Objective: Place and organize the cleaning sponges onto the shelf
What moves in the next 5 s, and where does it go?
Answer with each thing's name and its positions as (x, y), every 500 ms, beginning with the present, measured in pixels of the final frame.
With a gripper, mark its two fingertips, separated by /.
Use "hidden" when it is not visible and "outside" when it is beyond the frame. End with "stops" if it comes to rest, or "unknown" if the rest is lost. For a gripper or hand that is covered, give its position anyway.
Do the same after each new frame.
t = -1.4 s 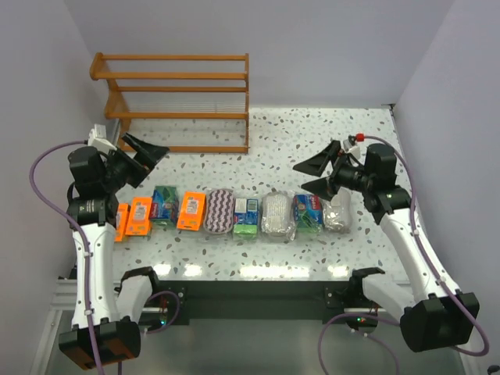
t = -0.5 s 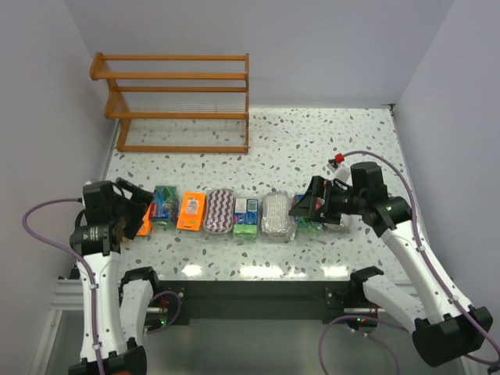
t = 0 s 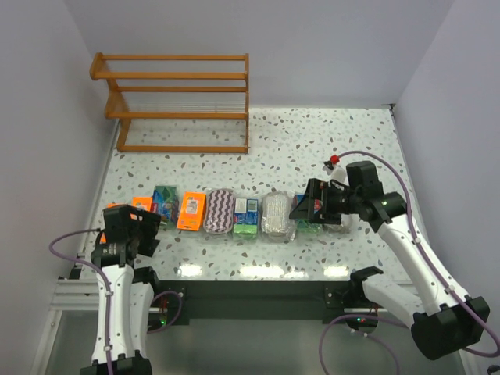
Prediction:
green and blue sponge pack: (164, 205) (159, 183) (154, 161) (149, 138) (153, 126) (152, 114) (145, 104) (138, 100) (130, 97) stops
robot's left gripper: (158, 240)/(164, 217) (160, 224)/(162, 208) (164, 210)/(164, 210) (146, 156)/(146, 156) (148, 141)/(148, 141) (147, 119)/(147, 119) (135, 111)/(135, 111) (124, 105)/(124, 105) (124, 104)/(124, 100) (122, 105)/(120, 87) (128, 170)/(131, 148)
robot's right gripper: (290, 216)/(309, 219) (288, 212)/(307, 217) (287, 209)/(306, 214) (286, 207)/(304, 212) (283, 203)/(301, 207) (282, 201)/(301, 206) (281, 196)/(300, 202) (280, 193)/(299, 200) (280, 192)/(299, 198) (281, 196)/(300, 202) (283, 208)/(301, 212)

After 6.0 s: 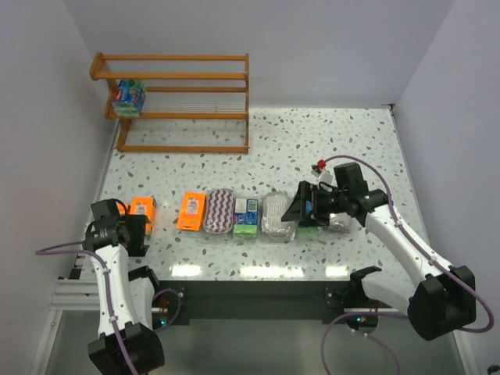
orange sponge pack: (141, 216) (141, 211) (141, 199) (140, 190) (137, 186) (137, 186) (137, 186) (136, 183) (136, 182) (136, 182) (138, 177)
robot's left gripper: (147, 245)/(148, 224) (149, 243)/(148, 223) (155, 223)/(154, 206) (140, 190)/(143, 173) (147, 219)/(148, 200) (146, 211)/(145, 194) (145, 210)/(145, 205) (141, 203)/(141, 187) (142, 209)/(141, 185) (142, 207)/(140, 192) (140, 192)/(140, 191)
robot's right gripper: (282, 219)/(298, 224) (280, 218)/(297, 224) (279, 213)/(296, 219) (278, 207)/(296, 213) (278, 208)/(295, 213) (278, 208)/(295, 213) (278, 209)/(295, 215) (277, 207)/(294, 213) stops

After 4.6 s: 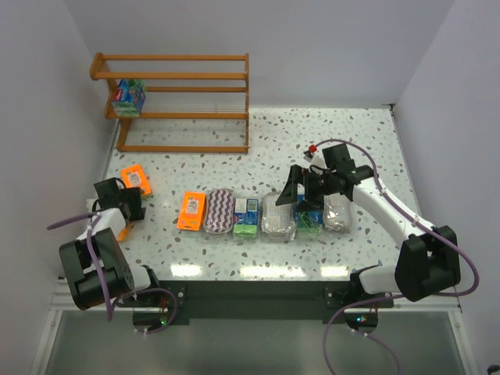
orange sponge pack: (136, 182) (139, 175) (139, 158) (142, 150) (138, 133) (134, 129) (138, 128) (142, 128) stops
robot's left gripper: (143, 208)/(141, 192) (140, 188)/(140, 188) (140, 172)/(140, 172) (138, 156)/(138, 156) (135, 141)/(135, 141) (131, 133)/(131, 133) (134, 132)/(134, 132) (143, 141)/(141, 131) (137, 143)/(137, 130) (136, 180)/(143, 169) (100, 202)/(110, 191)
robot's right gripper: (277, 203)/(295, 209) (277, 203)/(295, 209) (275, 202)/(293, 209) (273, 192)/(291, 200) (268, 183)/(286, 192) (264, 174)/(282, 183) (264, 173)/(282, 182) (264, 172)/(282, 180) (264, 173)/(282, 181) (220, 206)/(240, 201) (193, 212)/(213, 204)

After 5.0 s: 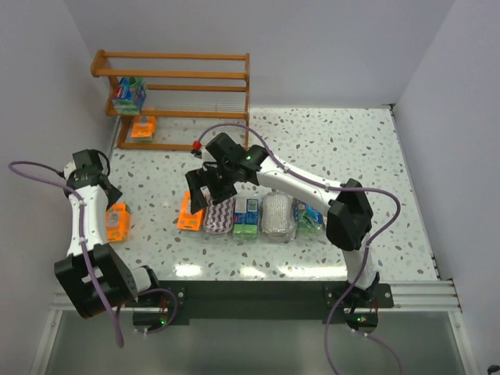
orange sponge pack: (116, 223) (119, 217) (123, 209) (160, 173) (185, 164) (186, 170) (186, 172) (186, 172) (176, 170) (176, 157) (176, 144)
robot's left gripper: (102, 213)/(112, 203) (97, 232)/(110, 222) (115, 214)/(121, 207) (162, 166)/(166, 161) (180, 175)/(184, 169) (178, 190)/(183, 180) (185, 195)/(189, 185) (189, 190)/(191, 183) (174, 184)/(174, 184) (175, 167)/(175, 167) (175, 152)/(175, 152)
robot's right gripper: (192, 212)/(213, 203) (196, 215)/(216, 206) (198, 215)/(219, 205) (215, 210)/(237, 202) (231, 199)/(253, 194) stops

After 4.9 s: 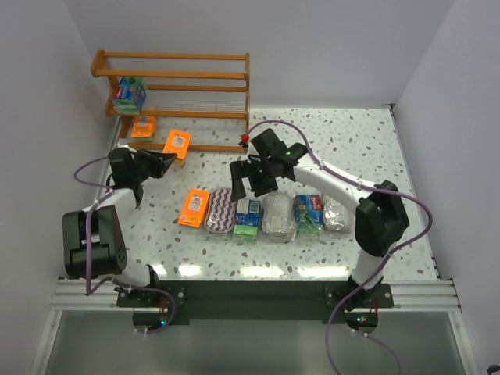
orange sponge pack: (177, 146) (176, 134) (178, 131) stops
orange sponge pack: (195, 208) (195, 208) (195, 208) (195, 208) (195, 208) (195, 208) (195, 208) (195, 208) (193, 203) (190, 187) (193, 184)
robot's left gripper: (175, 155)/(175, 155) (175, 141)/(175, 141) (178, 137)/(178, 137) (178, 138)/(178, 132) (175, 144)/(176, 130) (172, 177)/(178, 168) (177, 208)/(177, 208) (181, 231)/(181, 231) (186, 231)/(186, 231) (180, 200)/(180, 200) (175, 201)/(177, 197)
robot's right gripper: (233, 199)/(255, 195) (234, 196)/(256, 191) (236, 195)/(258, 190) (237, 193)/(259, 189) (239, 195)/(261, 190) (225, 200)/(246, 192) (207, 204)/(225, 195) (202, 208)/(202, 208) (200, 212)/(200, 212) (191, 199)/(191, 199) (200, 181)/(208, 178)

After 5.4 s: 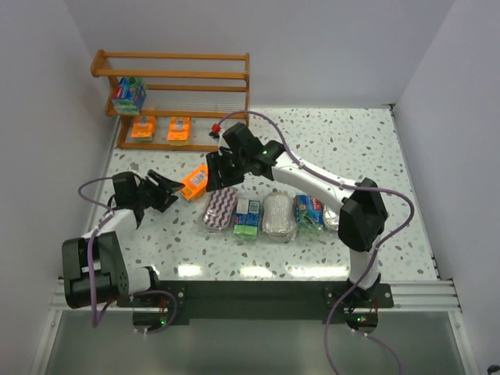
orange sponge pack: (197, 182) (197, 176) (199, 168) (205, 149) (211, 137) (218, 130) (224, 130) stops
robot's left gripper: (177, 196)/(183, 185) (185, 187)/(185, 187) (188, 171)/(188, 171) (197, 151)/(197, 151) (206, 138)/(206, 138) (216, 131)/(216, 131) (221, 138)/(220, 128) (221, 143)/(224, 122) (209, 165)/(224, 153) (195, 214)/(213, 199) (203, 237)/(213, 217)
robot's right gripper: (208, 189)/(219, 186) (218, 185)/(229, 182) (241, 163)/(251, 162) (247, 163)/(257, 162) (257, 164)/(267, 164) (262, 164)/(271, 164) (263, 165)/(273, 165) (263, 170)/(274, 170) (252, 185)/(259, 184) (243, 190)/(251, 189) (240, 192)/(249, 191)

